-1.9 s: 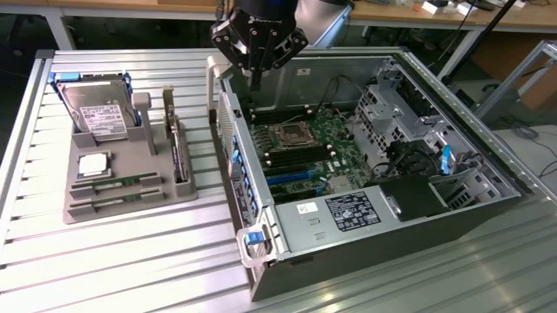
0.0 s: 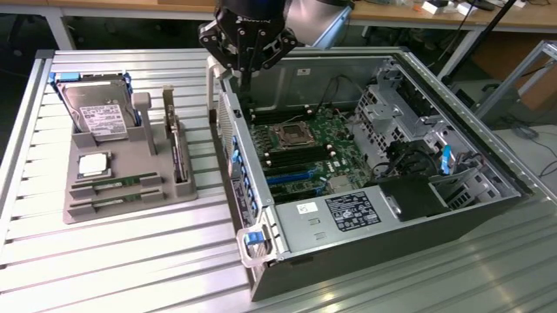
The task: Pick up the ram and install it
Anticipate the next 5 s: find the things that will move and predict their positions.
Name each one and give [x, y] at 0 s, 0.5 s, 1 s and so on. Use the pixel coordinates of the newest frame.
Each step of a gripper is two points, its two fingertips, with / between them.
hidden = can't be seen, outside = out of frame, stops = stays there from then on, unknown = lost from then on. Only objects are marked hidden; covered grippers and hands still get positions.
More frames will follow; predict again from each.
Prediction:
gripper: [244, 87]/[244, 87] [242, 87]/[242, 87] [236, 88]/[236, 88] [232, 88]/[232, 88] [228, 88]/[228, 88] [225, 88]/[225, 88] [223, 89]/[222, 89] [219, 89]/[219, 89] [214, 89]/[214, 89] [209, 89]/[209, 89] [207, 90]/[206, 90]

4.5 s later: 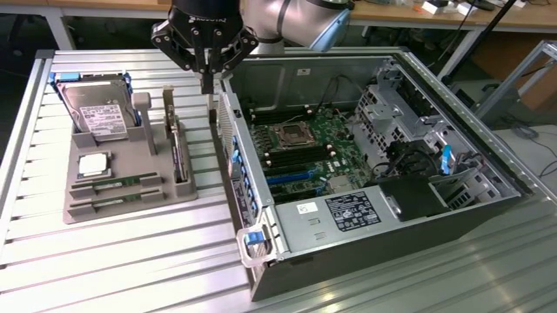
gripper: [209, 89]/[209, 89] [207, 90]/[206, 90] [204, 90]/[204, 90] [202, 90]/[202, 90] [199, 90]/[199, 90] [197, 90]/[196, 90] [194, 90]/[194, 90] [192, 90]/[192, 91] [190, 91]/[190, 91] [187, 91]/[187, 91] [183, 91]/[183, 91]

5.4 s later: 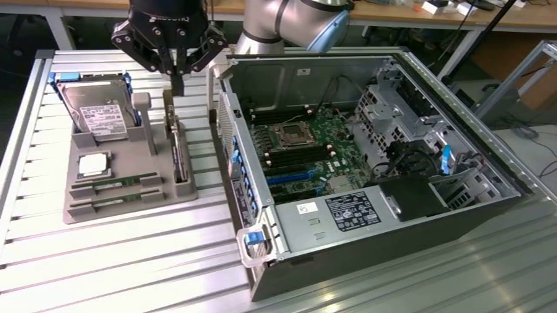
gripper: [180, 91]/[180, 91] [177, 91]/[177, 91] [173, 92]/[173, 92] [170, 92]/[169, 92] [167, 92]/[167, 92] [162, 92]/[162, 92] [157, 93]/[157, 93] [151, 93]/[151, 93] stops

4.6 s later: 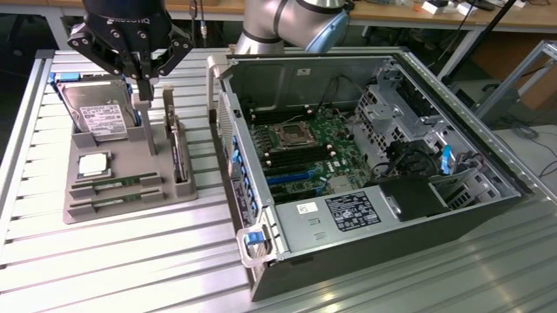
gripper: [150, 96]/[150, 96] [150, 97]/[150, 97] [150, 99]/[150, 99] [150, 102]/[150, 102] [150, 104]/[150, 104] [150, 106]/[150, 106] [150, 108]/[150, 108] [150, 111]/[150, 111] [150, 115]/[150, 115] [151, 118]/[150, 118] [151, 122]/[151, 122]

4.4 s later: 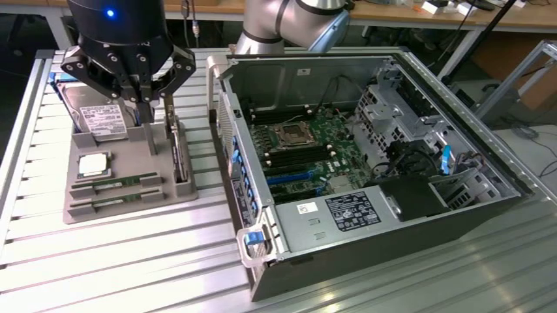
gripper: [150, 118]/[150, 118] [151, 122]/[151, 122] [151, 122]/[151, 122] [150, 122]/[150, 122] [145, 118]/[144, 118] [126, 114]/[126, 114] stops

